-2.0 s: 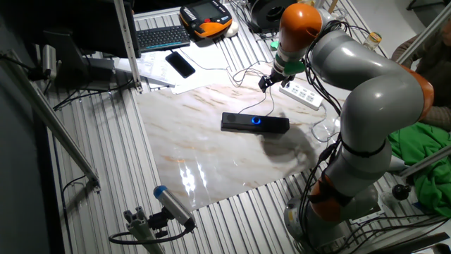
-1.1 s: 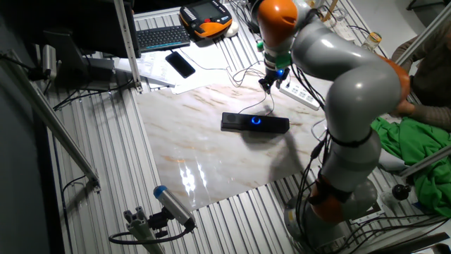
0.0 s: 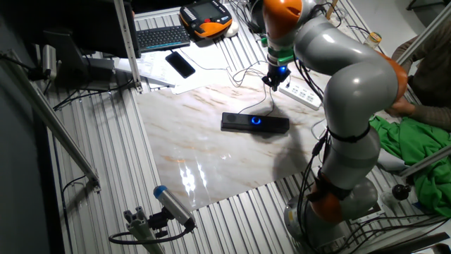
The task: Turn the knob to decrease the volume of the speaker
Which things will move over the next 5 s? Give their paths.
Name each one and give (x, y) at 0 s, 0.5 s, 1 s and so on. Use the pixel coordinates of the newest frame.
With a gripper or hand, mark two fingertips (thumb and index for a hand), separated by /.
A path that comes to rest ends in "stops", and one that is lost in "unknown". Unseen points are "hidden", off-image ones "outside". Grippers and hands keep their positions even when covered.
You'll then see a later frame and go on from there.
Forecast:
gripper: (275, 89)/(275, 89) (275, 89)/(275, 89) (275, 89)/(275, 89) (275, 89)/(275, 89) (275, 89)/(275, 89) (274, 89)/(274, 89) (274, 89)/(274, 89) (274, 89)/(274, 89) (274, 90)/(274, 90) (269, 95)/(275, 98) (266, 100)/(271, 104)

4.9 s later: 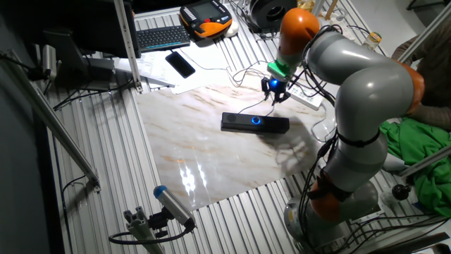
human hand: outside outside outside (305, 137)/(304, 131) (296, 137)/(295, 130) (289, 135)/(289, 126) (286, 131)/(289, 120) (283, 127)/(287, 113) (280, 125)/(283, 109) stops
gripper: (267, 99)/(272, 103) (261, 104)/(269, 110) (258, 107)/(265, 114) (254, 107)/(264, 117) (252, 110)/(262, 120) (251, 112)/(261, 122) stops

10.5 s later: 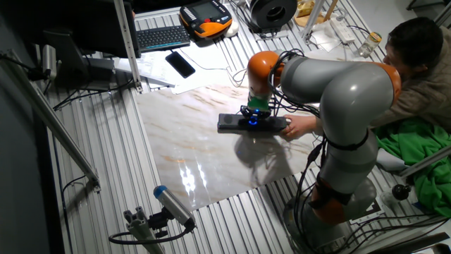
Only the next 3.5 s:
human hand: (282, 133)/(284, 116) (281, 136)/(284, 121) (280, 140)/(283, 125) (279, 142)/(283, 128) (278, 142)/(283, 128) (279, 142)/(284, 128) (281, 141)/(284, 127) (283, 140)/(285, 126)

